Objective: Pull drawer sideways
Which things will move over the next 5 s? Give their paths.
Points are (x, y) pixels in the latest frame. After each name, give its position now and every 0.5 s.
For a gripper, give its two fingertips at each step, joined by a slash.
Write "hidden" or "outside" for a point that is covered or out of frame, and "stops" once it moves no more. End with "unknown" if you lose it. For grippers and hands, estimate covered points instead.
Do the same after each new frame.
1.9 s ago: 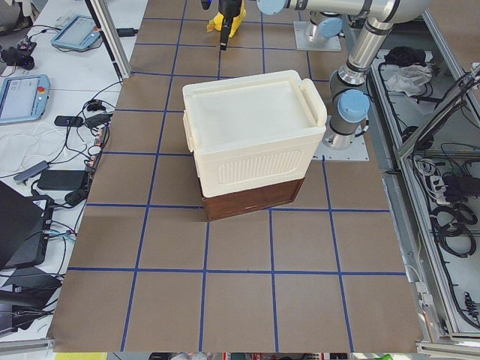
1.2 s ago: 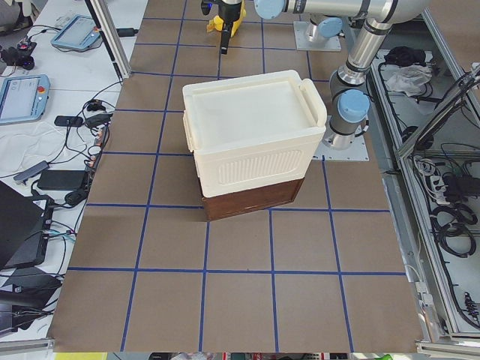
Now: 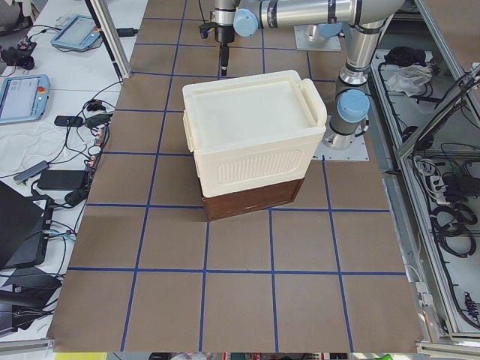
black robot gripper: (223, 76)/(224, 73) (229, 87)/(231, 83) (229, 99)/(232, 95) (229, 111)/(233, 106) (228, 123)/(234, 118) (228, 127)/(235, 122) stops

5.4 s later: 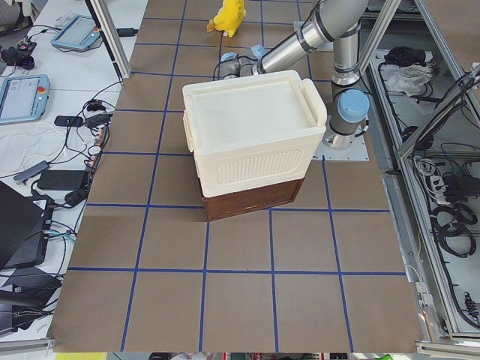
black robot gripper: (229, 129)/(236, 124) (230, 128)/(235, 124) (231, 128)/(234, 125) (231, 127)/(233, 125) (231, 127)/(233, 125) (231, 127)/(233, 125) (231, 126)/(233, 123) (230, 124)/(232, 122) (230, 122)/(232, 120) (229, 120)/(231, 118) (229, 118)/(231, 115)

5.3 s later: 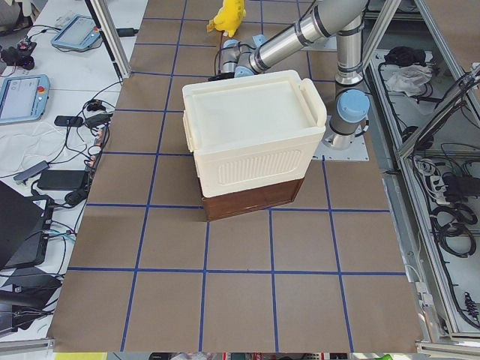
black robot gripper: (229, 116)/(231, 114) (228, 114)/(231, 112) (228, 112)/(230, 110) (228, 112)/(231, 108) (227, 111)/(231, 107) (226, 111)/(232, 106) (225, 107)/(232, 102) (225, 97)/(231, 93) (225, 75)/(230, 71) (226, 68)/(229, 65) (228, 62)/(229, 59)

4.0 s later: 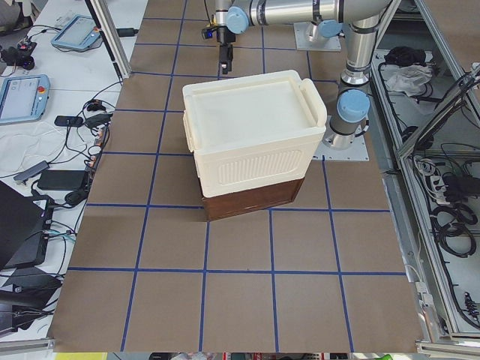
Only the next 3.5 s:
black robot gripper: (225, 74)/(229, 70) (226, 68)/(229, 65) (228, 62)/(229, 59) (229, 57)/(229, 55) (227, 57)/(228, 54) stops

